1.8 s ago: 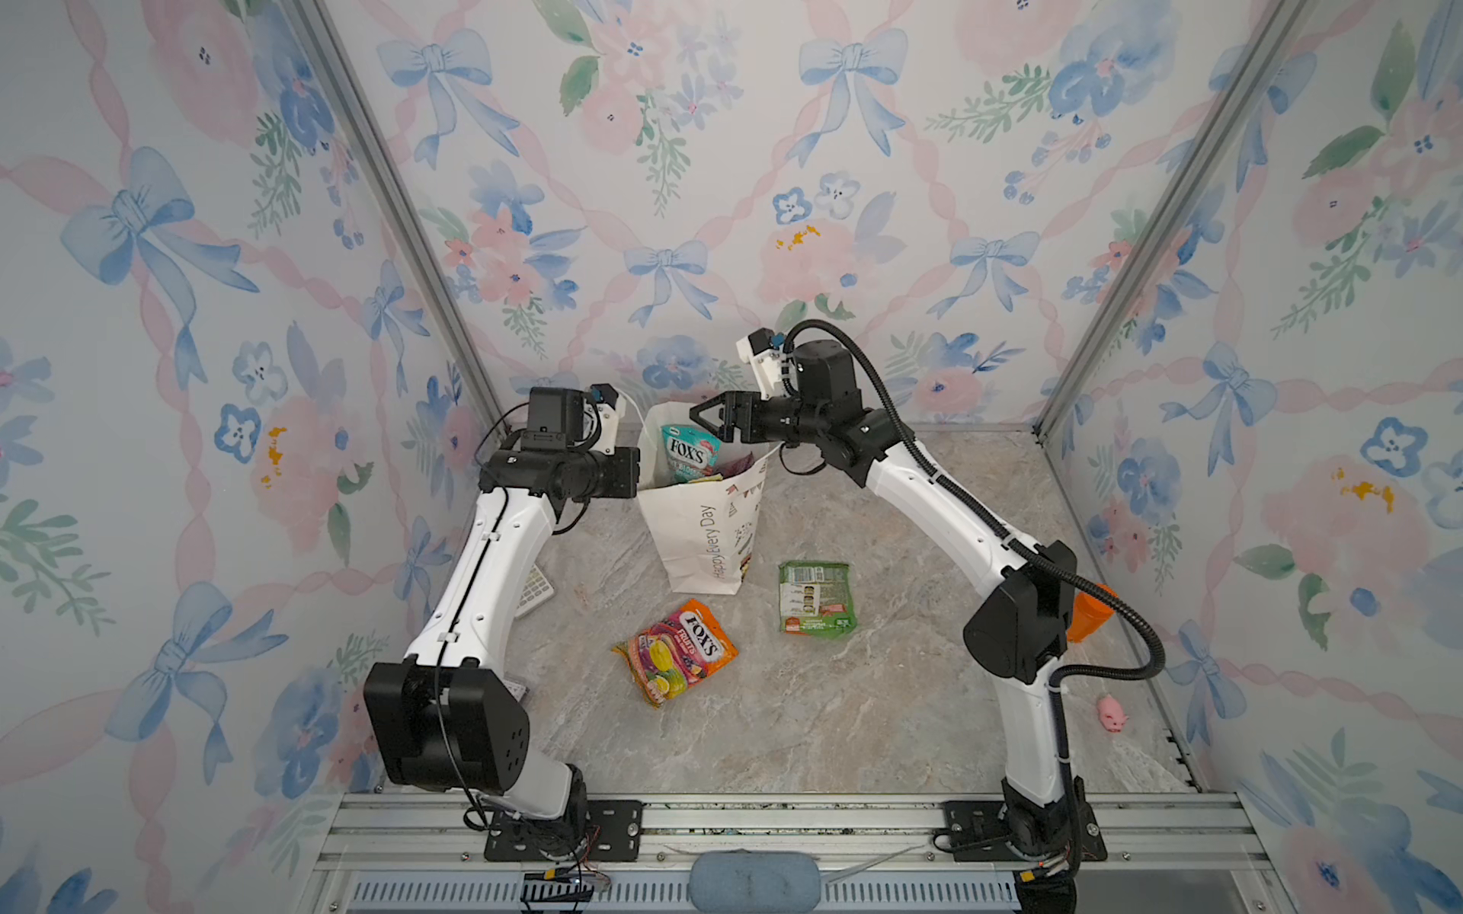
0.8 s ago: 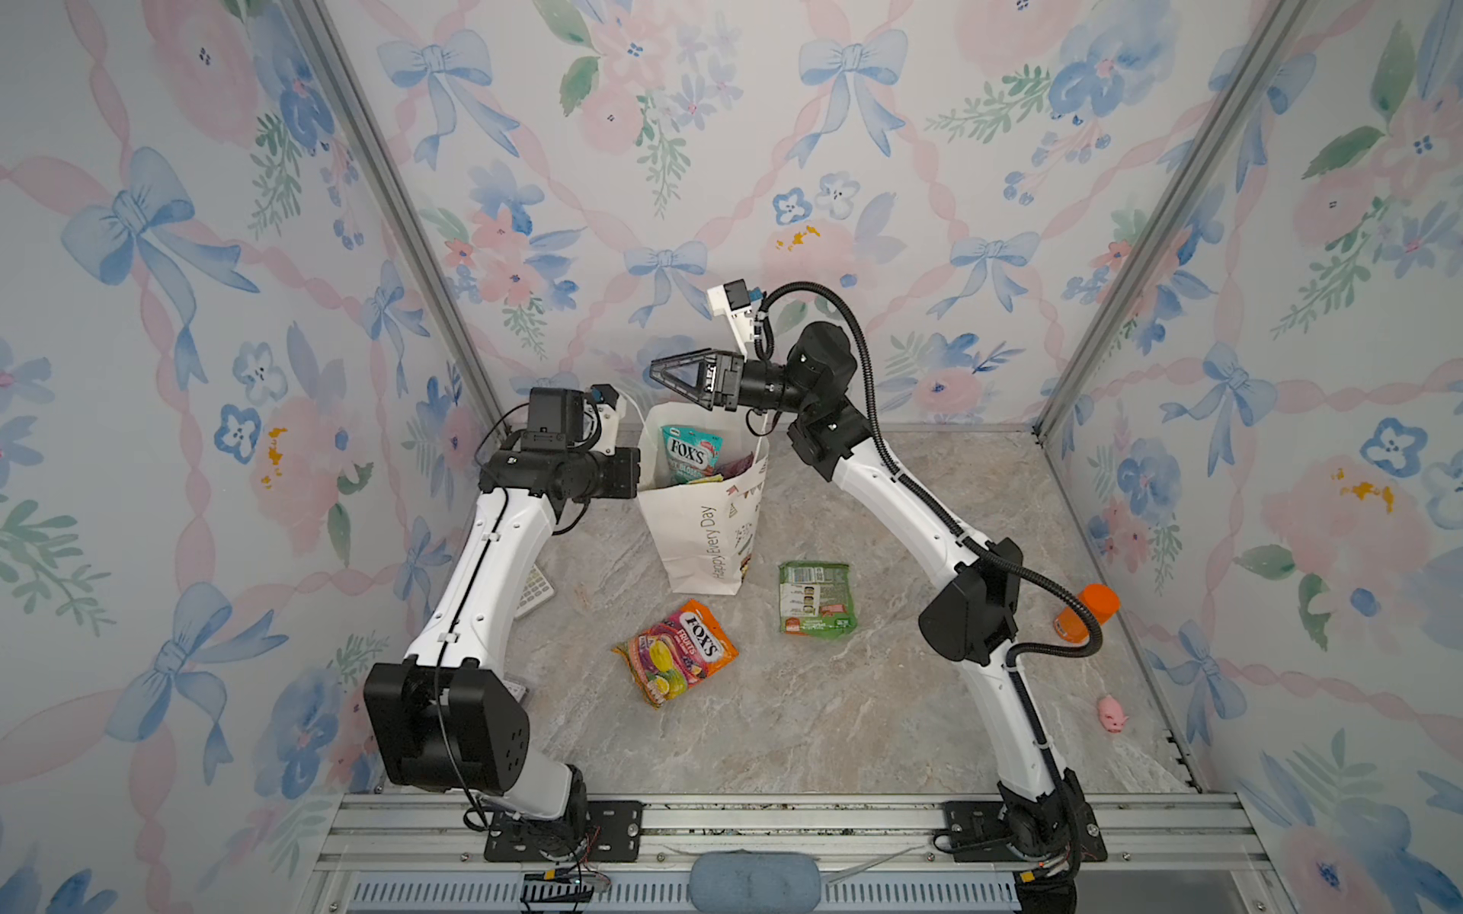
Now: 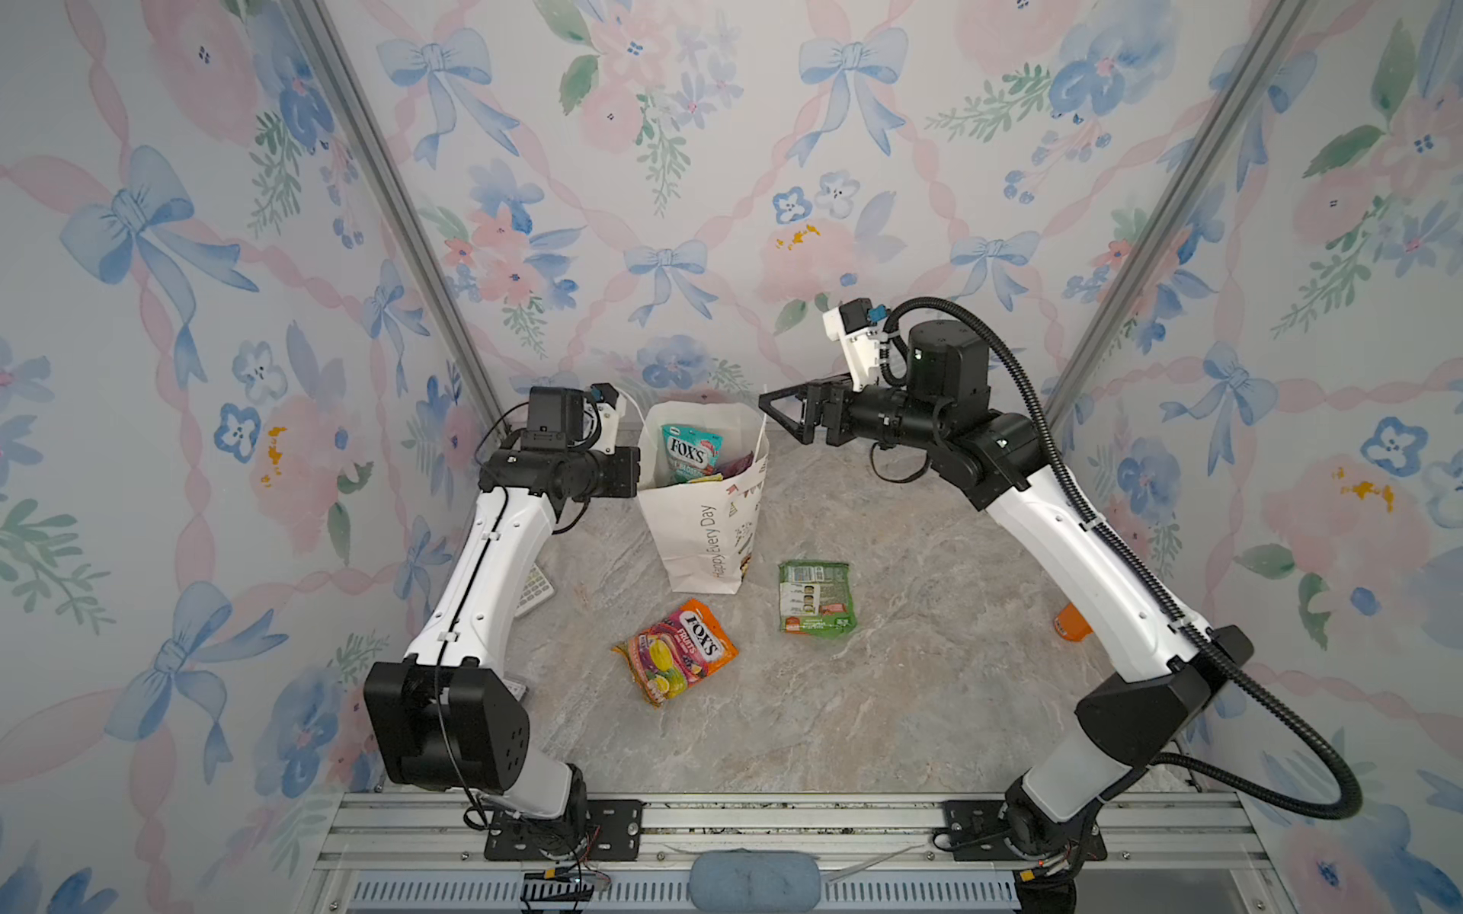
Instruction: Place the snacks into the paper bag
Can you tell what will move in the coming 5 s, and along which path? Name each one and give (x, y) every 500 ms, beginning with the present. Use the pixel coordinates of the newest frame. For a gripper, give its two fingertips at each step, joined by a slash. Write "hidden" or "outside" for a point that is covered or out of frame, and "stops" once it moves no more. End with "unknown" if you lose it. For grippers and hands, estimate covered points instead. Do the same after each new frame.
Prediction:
orange Fox's candy packet: (677, 651) (677, 651) (677, 651) (677, 651) (677, 651) (682, 646) (711, 620) (725, 603) (753, 574) (715, 516) (711, 484)
robot's right gripper: (759, 400)/(793, 390) (831, 539)/(867, 540) (802, 598)/(833, 603) (742, 636)/(768, 640) (719, 647)/(735, 651) (727, 646)/(728, 646) (727, 624)/(728, 624) (743, 598)/(745, 597) (747, 560)/(748, 559) (721, 497)/(722, 496) (714, 435)/(715, 434)

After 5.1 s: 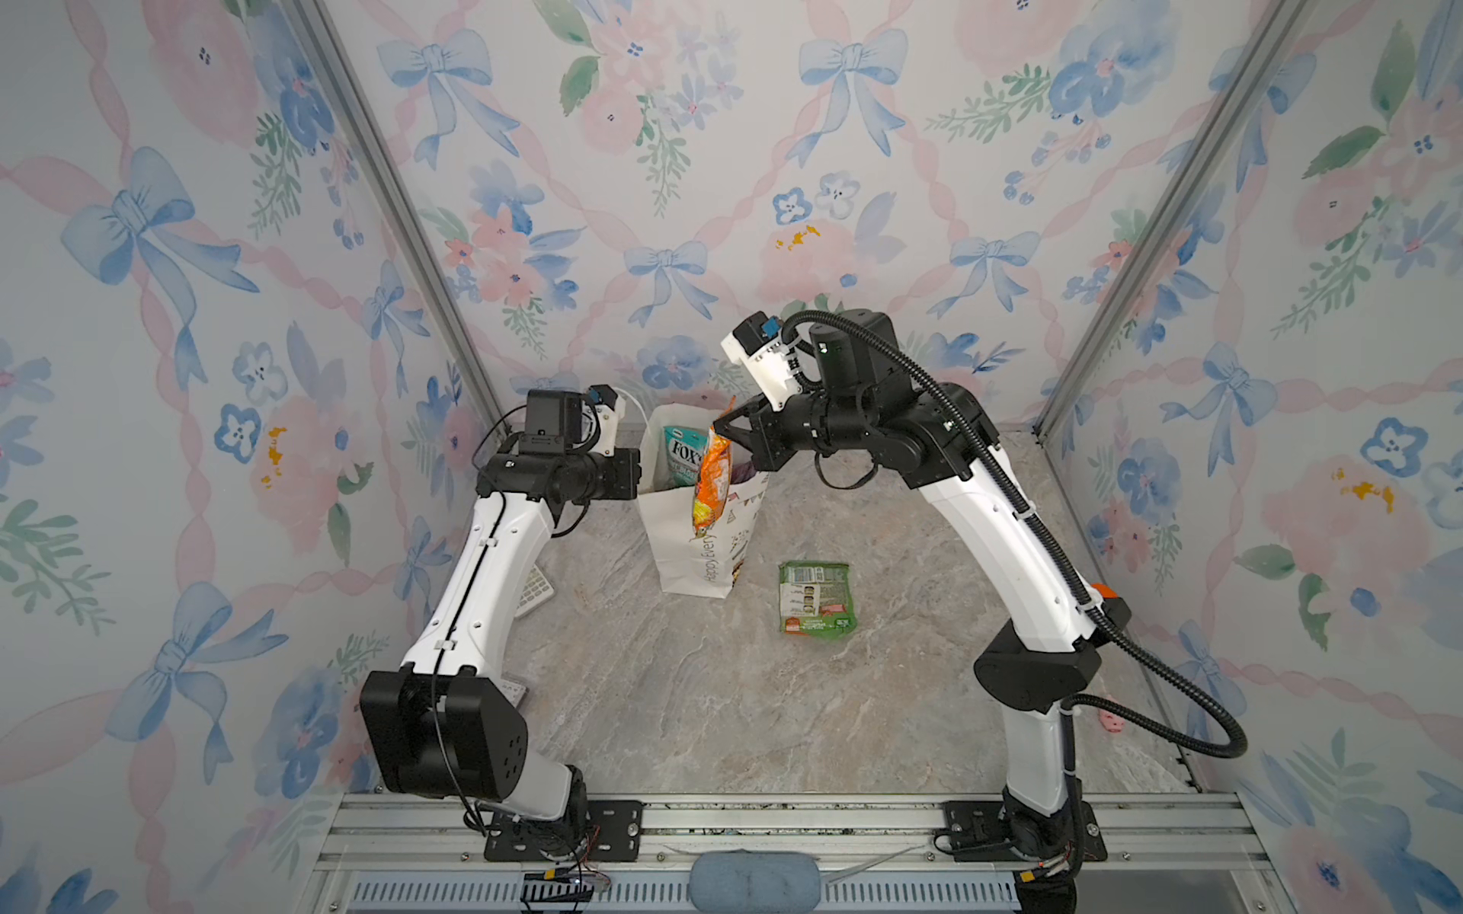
orange Fox's candy packet: (711, 480) (722, 423) (721, 442) (721, 465) (711, 470) (707, 464) stops
robot's right gripper: (717, 426)/(719, 425) (723, 374)/(724, 373) (717, 391)/(719, 390) (700, 426)/(702, 425) (666, 455)/(692, 443) (672, 417)/(724, 391) (695, 435)/(733, 418) (701, 450)/(730, 436) (693, 467)/(720, 453) (683, 460)/(721, 442) (670, 416)/(713, 396)

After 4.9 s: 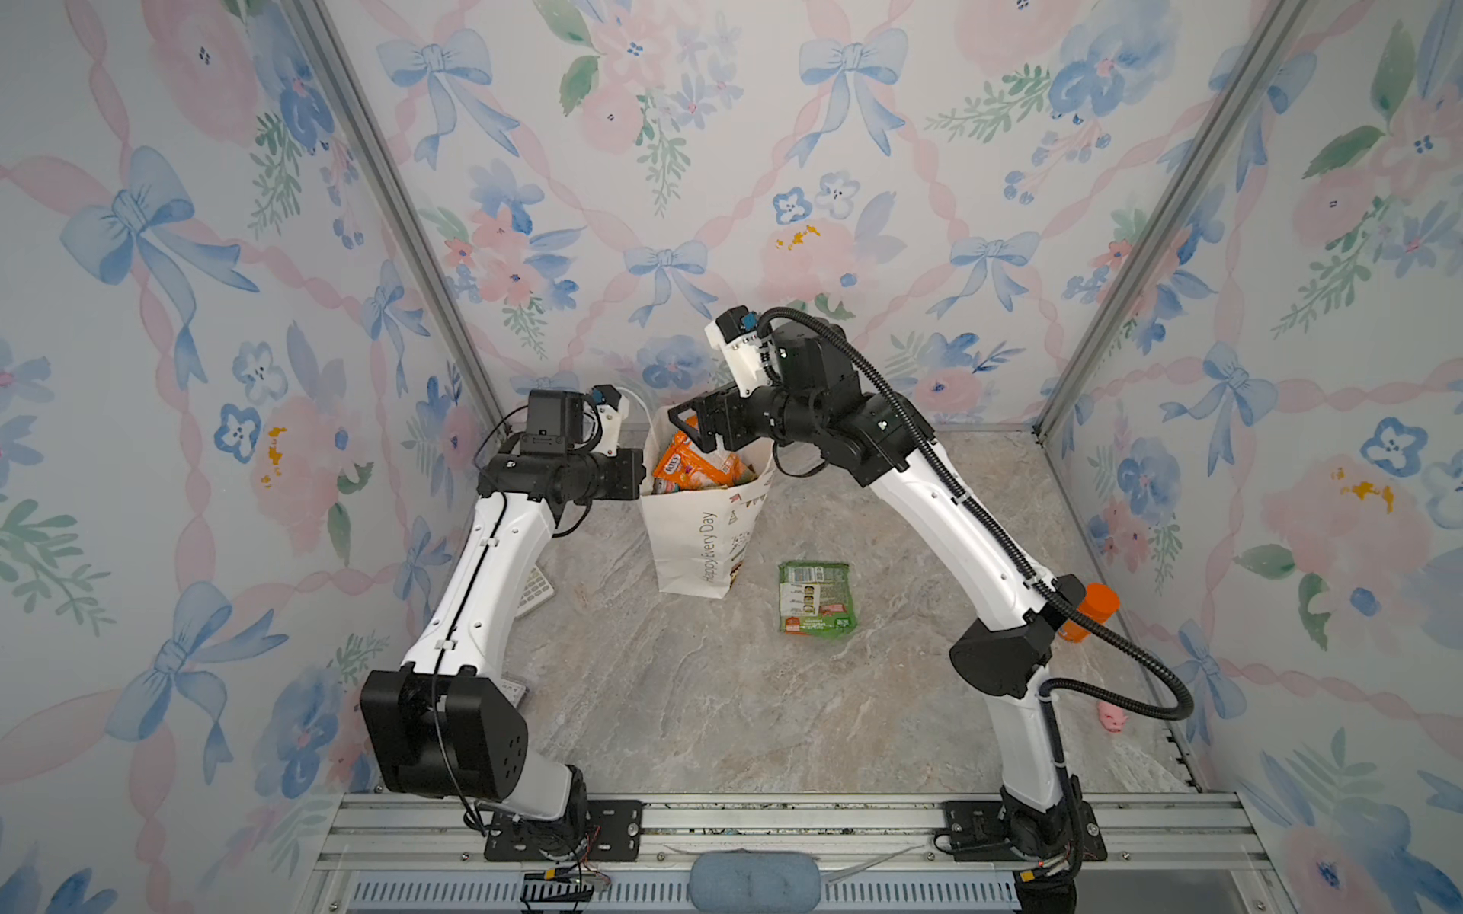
green snack packet: (816, 596) (816, 596) (816, 596) (816, 596) (811, 596) (803, 594) (812, 583) (836, 583) (853, 610) stops
robot's right gripper: (673, 413)/(716, 394) (703, 430)/(739, 415) (831, 536)/(862, 534) (832, 601)/(863, 604) (825, 600)/(852, 605) (839, 601)/(841, 601) (840, 572)/(841, 573) (839, 544)/(840, 544) (847, 550)/(870, 553) (884, 631)/(915, 642) (886, 630)/(909, 648)

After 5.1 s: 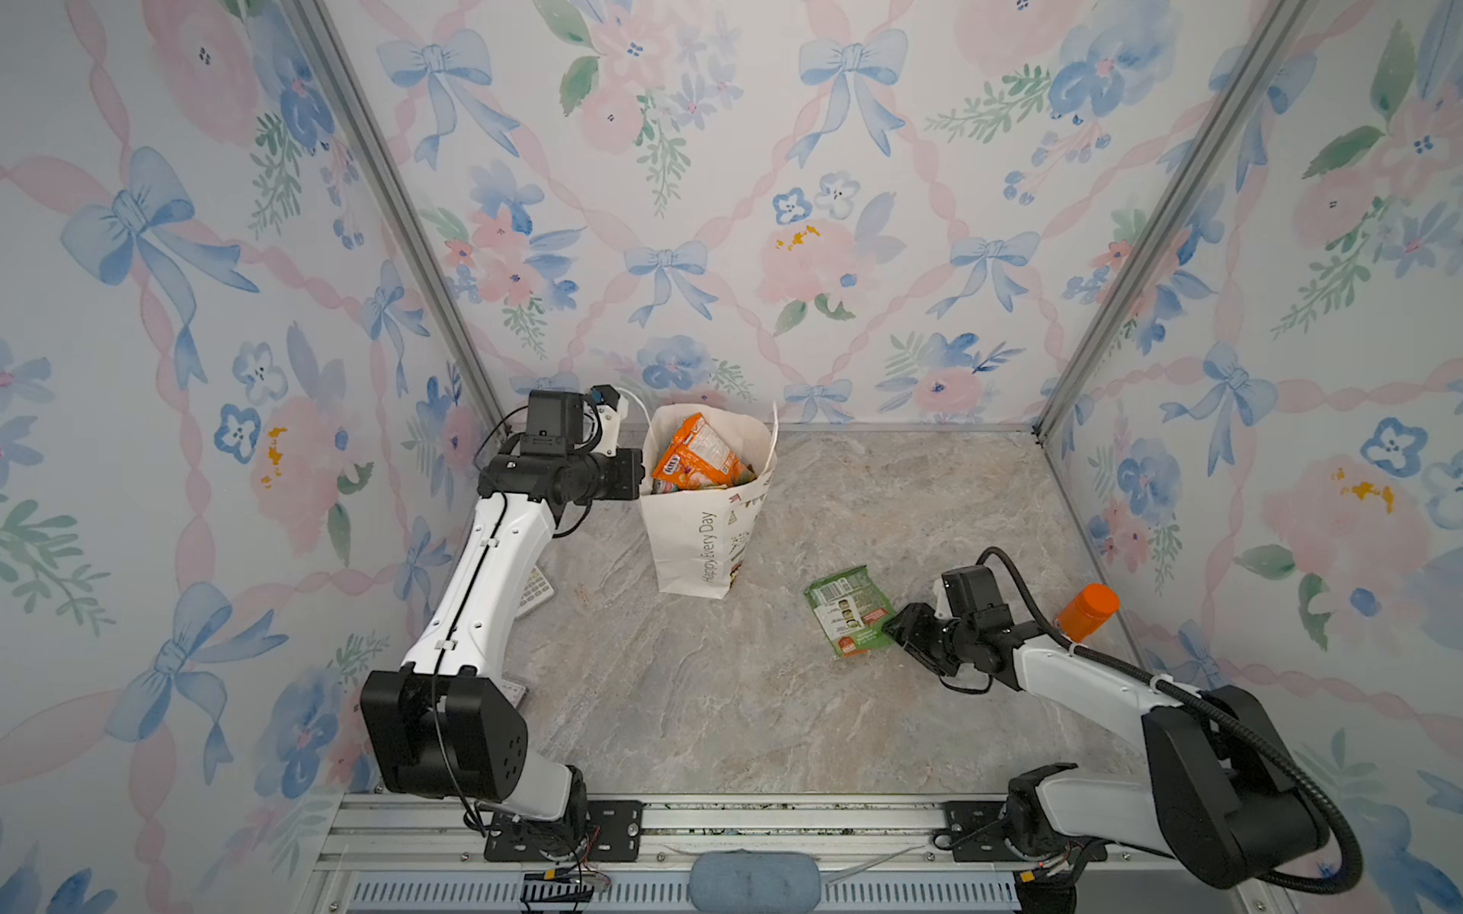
green snack packet: (853, 610) (846, 608) (862, 574) (841, 548) (802, 535) (752, 492) (719, 468) (700, 443) (707, 447) (709, 454) (711, 460)
robot's right gripper: (884, 628)/(907, 647) (886, 624)/(889, 627) (891, 573)/(892, 574) (856, 537)/(857, 538) (806, 509)/(807, 509) (760, 458)/(761, 458) (714, 424)/(715, 424) (709, 401)/(711, 401) (708, 422)/(709, 422) (701, 450)/(702, 449) (675, 452)/(709, 447)

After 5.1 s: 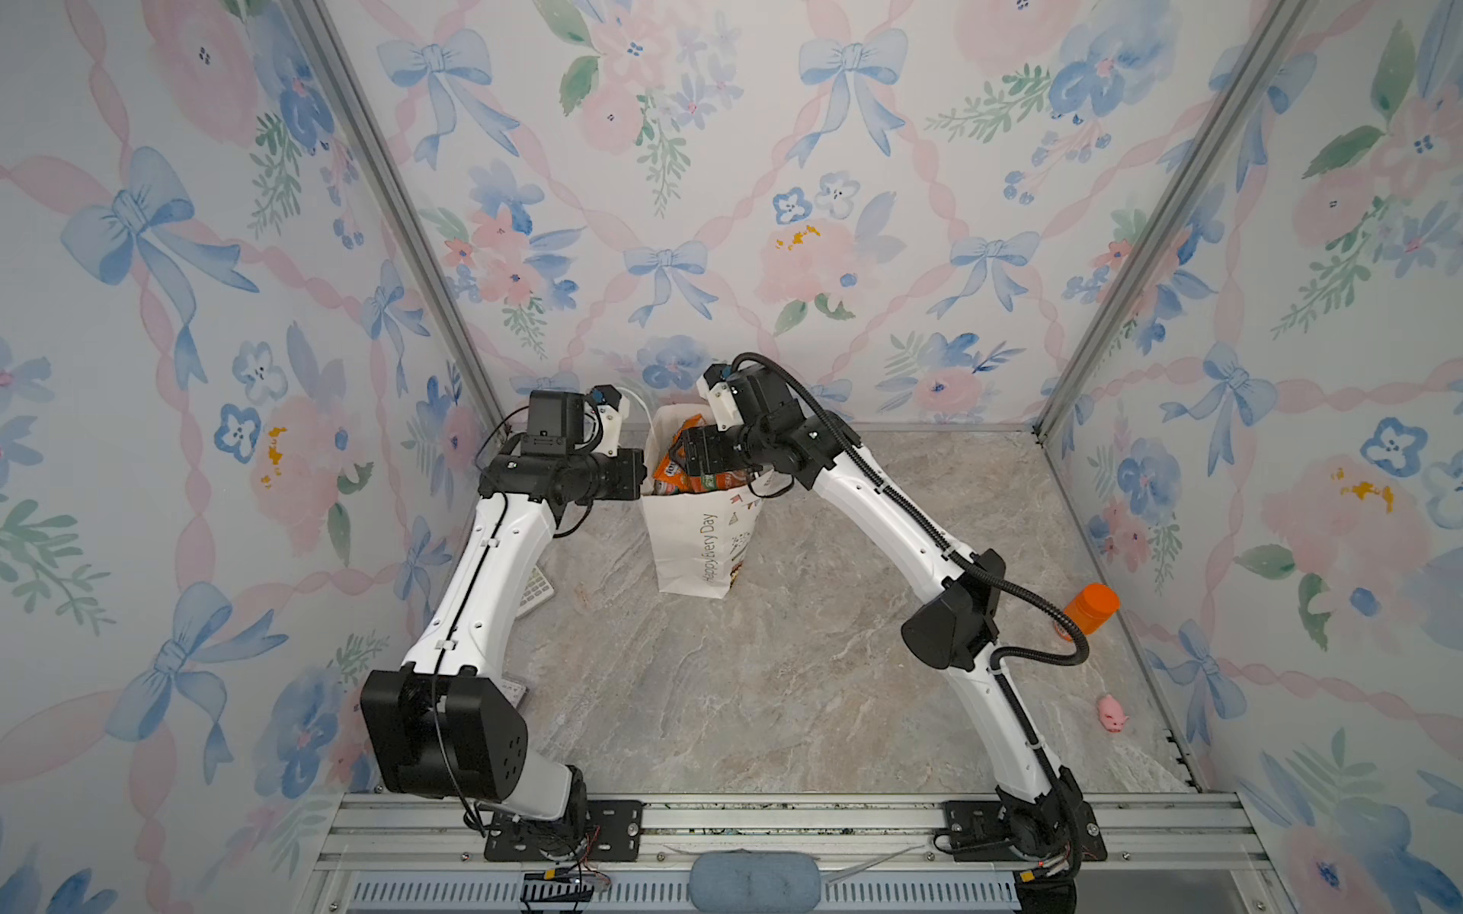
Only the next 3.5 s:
robot's left gripper: (647, 472)/(647, 472) (647, 471)/(647, 471) (635, 465)/(656, 465) (609, 466)/(663, 465) (548, 480)/(613, 479) (547, 540)/(607, 528) (530, 578)/(588, 564) (555, 578)/(610, 571)
robot's right gripper: (671, 452)/(712, 446) (673, 408)/(715, 395) (726, 426)/(766, 403) (798, 427)/(844, 406) (843, 451)/(894, 441) (916, 550)/(977, 546) (935, 569)/(993, 567) (942, 555)/(1000, 557)

